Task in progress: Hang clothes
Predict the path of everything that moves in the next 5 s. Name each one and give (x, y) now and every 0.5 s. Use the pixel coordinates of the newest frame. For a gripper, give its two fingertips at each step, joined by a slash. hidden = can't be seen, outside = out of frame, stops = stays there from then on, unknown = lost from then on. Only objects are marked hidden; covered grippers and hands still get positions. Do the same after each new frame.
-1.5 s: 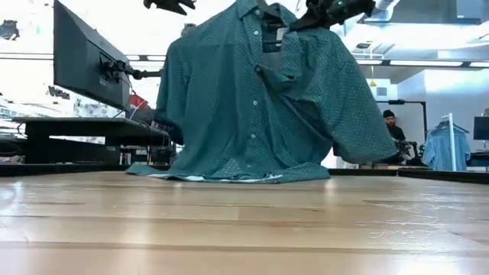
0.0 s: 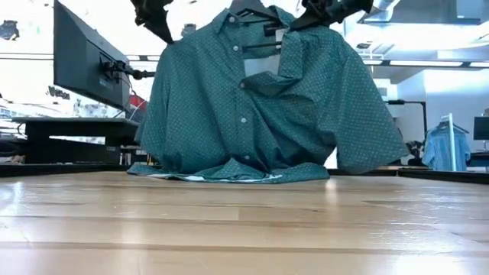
green patterned shirt: (264, 99) (255, 97) (246, 94) (237, 92) (234, 95) stops
dark grey hanger: (251, 30) (250, 24) (249, 19) (248, 13) (244, 22) (242, 27) stops
left gripper: (170, 44)/(173, 42) (167, 38)/(171, 37) (165, 33)/(170, 31) (162, 28)/(168, 26) (162, 29)/(169, 27) (162, 32)/(168, 29) (166, 43)/(172, 37) (181, 57)/(186, 48) (182, 40)/(189, 31) (171, 46)/(181, 29) (158, 64)/(170, 37)
right gripper: (289, 27)/(291, 31) (282, 25)/(285, 28) (276, 22)/(278, 25) (270, 19)/(272, 22) (266, 33)/(268, 36) (277, 42)/(281, 47) (312, 31)/(324, 41) (306, 12)/(337, 18) (297, 7)/(328, 19) (280, 31)/(302, 48) (263, 67)/(273, 86)

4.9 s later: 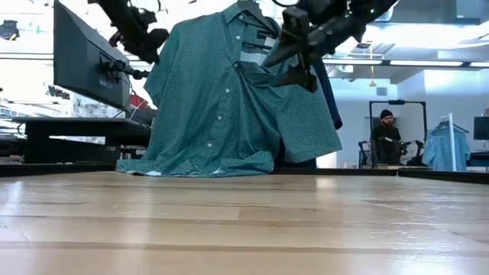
green patterned shirt: (233, 95) (233, 95) (233, 95) (232, 96) (233, 97) (236, 97) (237, 97) (237, 97) (237, 96) (240, 88) (247, 75)
dark grey hanger: (243, 27) (243, 27) (243, 27) (243, 27) (244, 26) (245, 25) (246, 25) (246, 25) (245, 24) (246, 10) hidden
left gripper: (157, 63)/(170, 36) (161, 65)/(171, 40) (164, 68)/(173, 44) (160, 73)/(169, 54) (149, 79)/(161, 61) (142, 79)/(161, 50) (146, 72)/(164, 39) (155, 62)/(170, 29) (162, 57)/(175, 23) (165, 57)/(178, 21) (169, 46)/(176, 11)
right gripper: (262, 66)/(271, 86) (269, 71)/(278, 88) (276, 76)/(284, 91) (282, 81)/(289, 94) (284, 82)/(291, 95) (285, 80)/(293, 92) (288, 65)/(296, 76) (292, 43)/(300, 50) (287, 35)/(291, 39) (287, 22)/(290, 25) outside

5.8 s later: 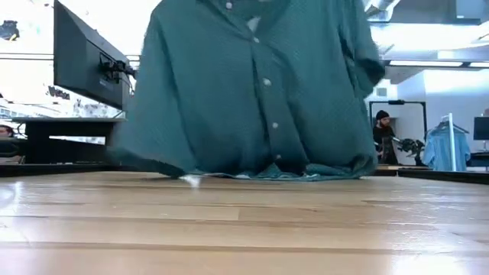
green patterned shirt: (252, 82) (250, 84) (248, 85) (235, 86) (228, 85) (240, 73) (279, 73) (336, 103) (361, 109) (386, 115) (386, 116)
left gripper: outside outside outside outside outside outside outside outside outside (173, 70)/(181, 66) (182, 20)/(191, 14)
right gripper: outside outside outside outside outside (332, 6)/(337, 11) (344, 4)/(348, 7) outside outside (362, 1)/(368, 3) (358, 0)/(363, 3)

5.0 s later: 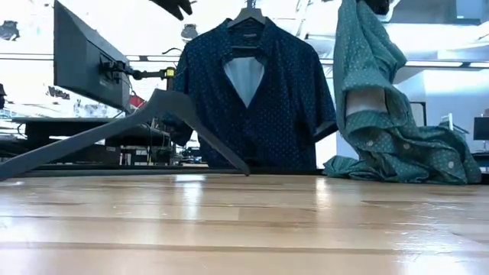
green patterned shirt: (386, 116) (367, 159) stops
dark grey hanger: (126, 134) (122, 180) stops
navy patterned shirt: (251, 95) (251, 95) (251, 95) (252, 94) (254, 92) (263, 84) (278, 70) (273, 68) (264, 68) (254, 69) (234, 68)
left gripper: (182, 20)/(191, 14) (185, 15)/(193, 11) (172, 37)/(178, 32) (169, 41)/(176, 36) (170, 41)/(177, 36) outside outside outside outside outside outside
right gripper: (358, 0)/(363, 3) (322, 1)/(335, 14) (308, 26)/(317, 32) (299, 31)/(306, 35) (292, 31)/(297, 35) outside outside outside outside outside outside

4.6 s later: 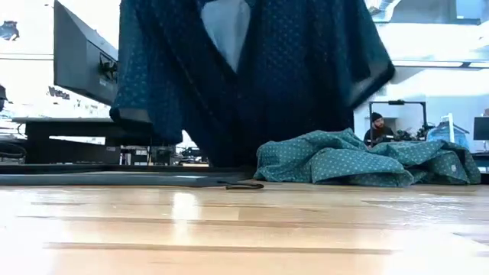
green patterned shirt: (367, 159) (367, 159) (367, 159) (380, 161) stops
navy patterned shirt: (252, 69) (230, 67) (264, 56) (400, 105) (407, 121) (389, 122) (386, 128) (389, 146) (391, 154) stops
dark grey hanger: hidden hidden hidden hidden (172, 34) (143, 68) (140, 122) (124, 169) (115, 187) stops
left gripper: outside outside outside outside (199, 21)/(206, 15) (185, 62)/(191, 57) (181, 39)/(186, 27) (166, 21)/(194, 15) (175, 28)/(195, 23) (183, 48)/(191, 43) (183, 56)/(191, 51)
right gripper: outside outside outside outside (359, 0)/(365, 4) outside (329, 1)/(348, 4) (308, 8)/(318, 15) (294, 24)/(302, 29) (302, 23)/(303, 37) (300, 34)/(300, 48)

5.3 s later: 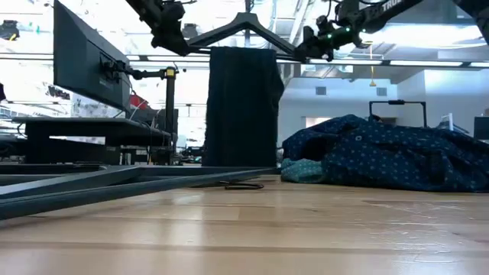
black trousers: (242, 109) (241, 107) (241, 103) (252, 90) (259, 79) (259, 75) (258, 76) stops
dark grey hanger: (244, 35) (244, 30) (244, 22) (250, 4) hidden hidden hidden hidden hidden hidden hidden
left gripper: (184, 56)/(193, 50) (184, 56)/(190, 50) (185, 54)/(190, 48) (189, 45)/(197, 38) outside outside outside outside outside outside outside
right gripper: (293, 52)/(295, 58) (287, 46)/(290, 52) (285, 36)/(288, 41) (295, 7)/(298, 11) outside outside outside outside (287, 14)/(291, 24) (279, 9)/(283, 16) (274, 4)/(277, 9)

